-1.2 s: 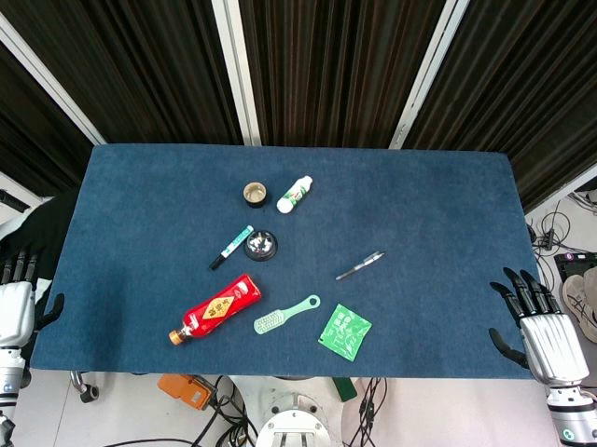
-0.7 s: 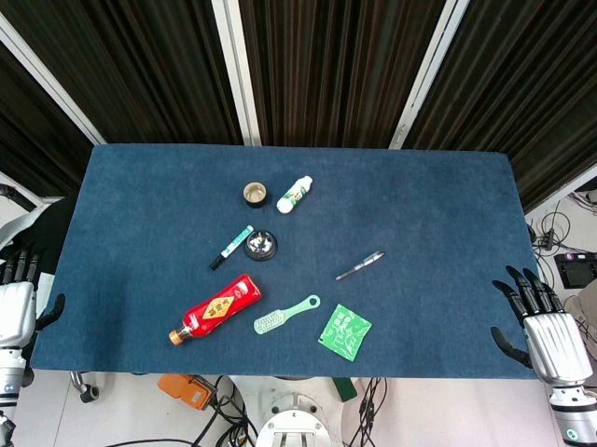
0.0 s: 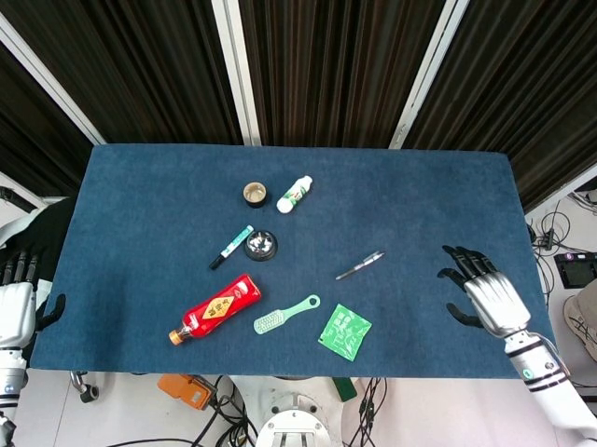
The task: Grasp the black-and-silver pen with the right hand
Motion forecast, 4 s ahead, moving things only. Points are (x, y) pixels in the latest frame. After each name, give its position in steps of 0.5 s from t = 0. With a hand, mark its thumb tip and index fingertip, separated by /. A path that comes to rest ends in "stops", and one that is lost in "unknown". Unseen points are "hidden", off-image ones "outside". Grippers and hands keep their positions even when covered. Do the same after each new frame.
black-and-silver pen: (361, 265) (361, 265) (361, 265) (361, 265) (361, 265) (360, 265) (358, 262) (351, 243) (341, 200)
right robot hand: (448, 305)/(438, 276) (392, 273)/(381, 251) (376, 269)/(366, 252) (370, 270)/(365, 255) (366, 268)/(363, 256) (364, 267)/(361, 256) (362, 264)/(359, 254) (357, 245)/(354, 234) (349, 202)/(347, 191)

